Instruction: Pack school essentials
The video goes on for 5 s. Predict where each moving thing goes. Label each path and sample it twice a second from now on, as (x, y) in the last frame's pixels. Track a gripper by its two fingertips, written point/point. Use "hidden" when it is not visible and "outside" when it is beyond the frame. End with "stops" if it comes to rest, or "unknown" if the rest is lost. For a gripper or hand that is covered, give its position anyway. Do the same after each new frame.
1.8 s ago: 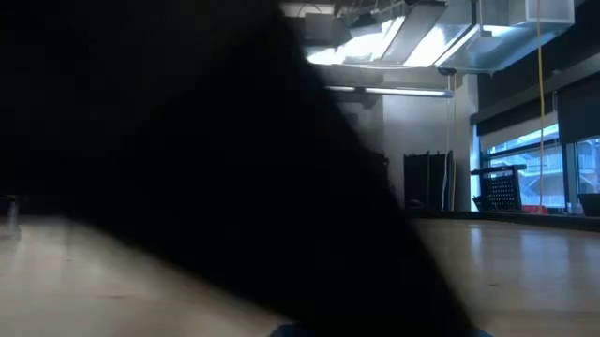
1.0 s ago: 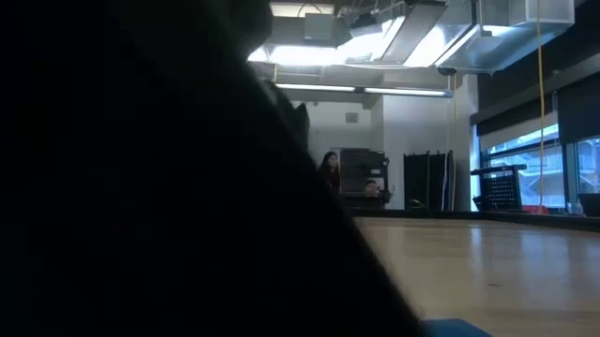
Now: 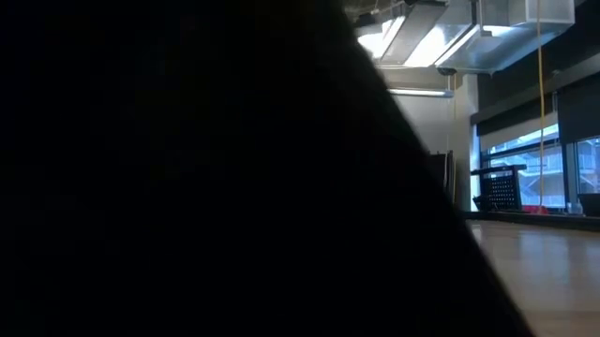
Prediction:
blue eraser: hidden hidden hidden (389, 333) (382, 332) (372, 329) (370, 328) (367, 325) (361, 322) (324, 314) (321, 310)
robot's left gripper: (379, 305)/outside (377, 304)/outside (369, 301)/outside (370, 303)/outside (368, 312)/outside (369, 319)/outside outside outside (353, 331)/outside (340, 300)/(348, 329) (314, 168)/(319, 166)

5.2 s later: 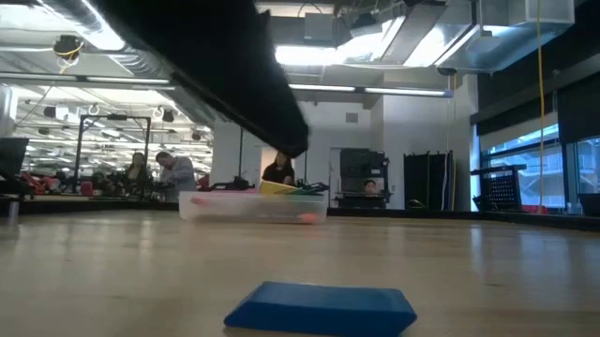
robot's left gripper: (301, 153)/(301, 145) (279, 167)/(268, 154) (263, 170)/(236, 146) (286, 163)/(274, 146) (296, 160)/(296, 147) (293, 171)/(282, 158) (299, 263)/(276, 331) (302, 268)/(286, 335) (292, 297)/outside (295, 302)/outside (291, 315)/outside

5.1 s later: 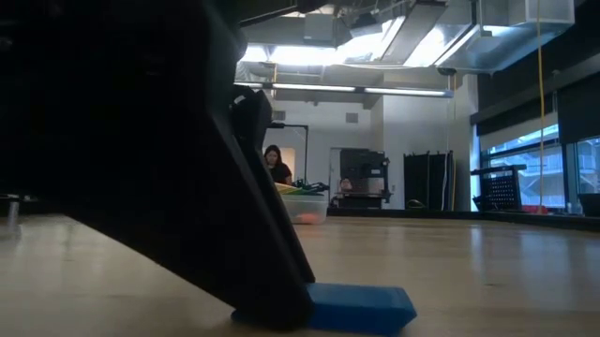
blue eraser: (323, 308) (319, 304) (315, 300) (311, 293) (295, 242) (271, 171) (249, 113) (240, 118) (223, 155) (220, 180) hidden
robot's left gripper: (290, 316)/outside (286, 309)/(280, 332) (285, 302)/(283, 322) (291, 292)/(291, 310) (282, 253)/(285, 263) (249, 158)/(253, 158) (239, 109)/(246, 108) (232, 115)/(240, 116) (211, 151)/(218, 155) (214, 174)/(221, 177) (214, 185)/(221, 189)
robot's right gripper: outside outside outside outside outside outside outside outside outside outside outside/(371, 0)

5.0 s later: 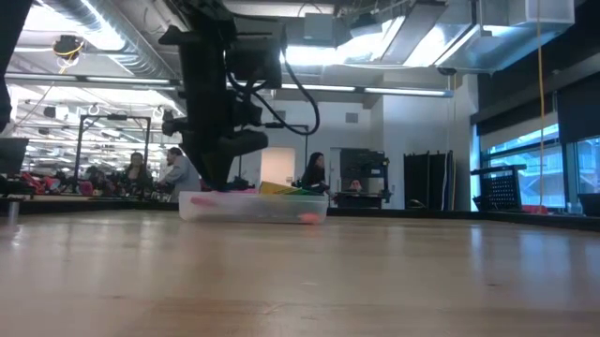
robot's left gripper: (214, 185)/(221, 189) (214, 186)/(221, 189) (214, 186)/(221, 189) (214, 187)/(221, 190) (211, 185)/(224, 191) (189, 149)/(208, 150) (171, 154)/(202, 157) (174, 177)/(205, 179) (175, 190)/(207, 191) stops
robot's right gripper: outside/(371, 0) outside outside outside outside outside outside outside (342, 35)/(346, 39) (325, 95)/(327, 100) (323, 144)/(332, 152)

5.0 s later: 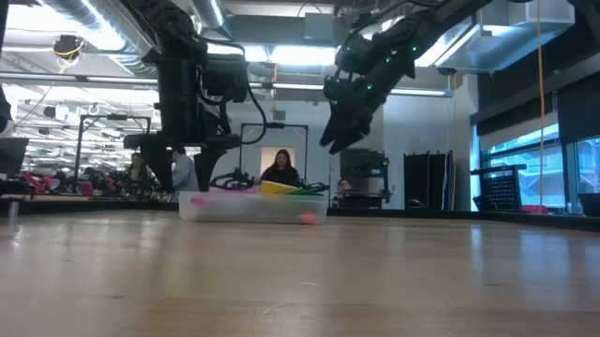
clear pencil box with pink lid: (253, 206) (253, 206) (253, 206) (254, 206) (255, 206) (256, 206) (255, 205) (253, 201) (250, 197) (248, 193) (244, 190)
robot's left gripper: (172, 191)/(203, 193) (178, 190)/(209, 191) (179, 190)/(211, 190) (174, 207)/(206, 210) (176, 208)/(208, 211) stops
robot's right gripper: (323, 144)/(332, 152) (315, 143)/(323, 147) (319, 159)/(328, 159) (317, 165)/(324, 167) (321, 162)/(329, 169) (320, 186)/(332, 190) (318, 203)/(331, 204) (311, 196)/(323, 197) (310, 194)/(319, 199) (308, 188)/(311, 195) (307, 178)/(305, 188)

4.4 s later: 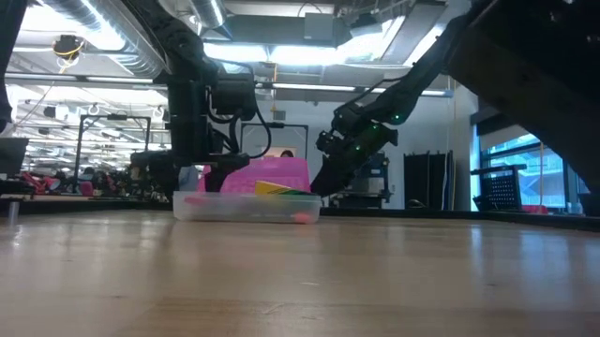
clear pencil box with pink lid: (248, 194) (244, 191) (240, 188) (236, 185) (235, 186) (235, 187) (234, 186) (230, 181) (222, 188) (217, 198) (217, 198)
robot's left gripper: (179, 208)/(211, 211) (179, 208)/(211, 211) (178, 208)/(210, 210) (178, 205)/(207, 209) (179, 203)/(208, 208) (179, 203)/(207, 208) (191, 181)/(217, 185) (193, 140)/(217, 141) (193, 122)/(217, 121) (199, 135)/(220, 133) (178, 165)/(199, 172)
robot's right gripper: (308, 189)/(313, 196) (307, 181)/(306, 191) (308, 175)/(300, 186) (307, 174)/(298, 184) (309, 165)/(294, 174) (305, 160)/(287, 170) (305, 160)/(287, 170) (302, 144)/(283, 154) (290, 142)/(264, 152) (300, 127)/(279, 139) (290, 119)/(268, 132)

